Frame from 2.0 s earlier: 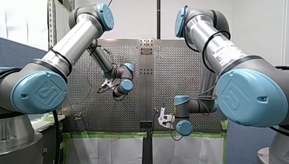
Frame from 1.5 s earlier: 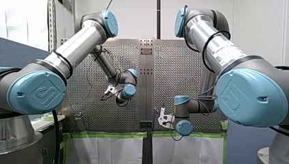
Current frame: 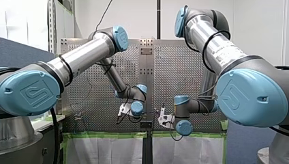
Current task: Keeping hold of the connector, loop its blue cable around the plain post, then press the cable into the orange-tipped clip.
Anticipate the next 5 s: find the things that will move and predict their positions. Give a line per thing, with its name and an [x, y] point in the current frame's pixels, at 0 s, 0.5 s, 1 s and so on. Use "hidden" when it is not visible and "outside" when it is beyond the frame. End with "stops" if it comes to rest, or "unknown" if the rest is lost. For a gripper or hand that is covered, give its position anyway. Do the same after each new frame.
robot's left gripper: [138, 116] [144, 117] [148, 118] [148, 117] [148, 117] [150, 117] [149, 116] [150, 117] [148, 117] [149, 114] [149, 112]
robot's right gripper: [173, 119] [173, 119] [178, 121] [179, 120] [176, 120] [174, 120] [174, 120] [176, 120] [179, 125] [178, 124] [178, 120]

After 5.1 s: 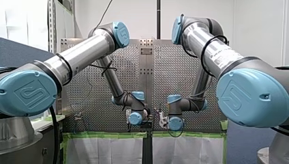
robot's left gripper: [148, 112] [147, 113] [147, 114] [146, 114] [145, 111] [142, 109] [140, 109] [140, 109] [140, 109] [141, 114] [144, 116]
robot's right gripper: [178, 119] [176, 117] [176, 115] [178, 115] [181, 112] [182, 115] [187, 111] [187, 110] [184, 107] stops

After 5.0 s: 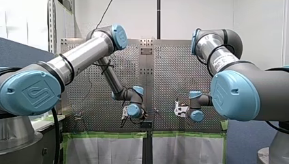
robot's left gripper: [144, 116] [146, 115] [152, 116] [154, 113] [155, 114] [155, 114] [155, 117] [153, 108] [148, 98] [142, 89] [136, 86]

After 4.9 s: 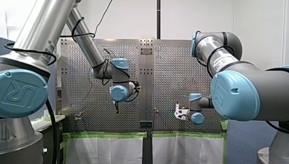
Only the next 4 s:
robot's left gripper: [137, 86] [131, 83] [125, 94] [122, 101] stops
robot's right gripper: [185, 111] [185, 105] [187, 94] [187, 89] stops

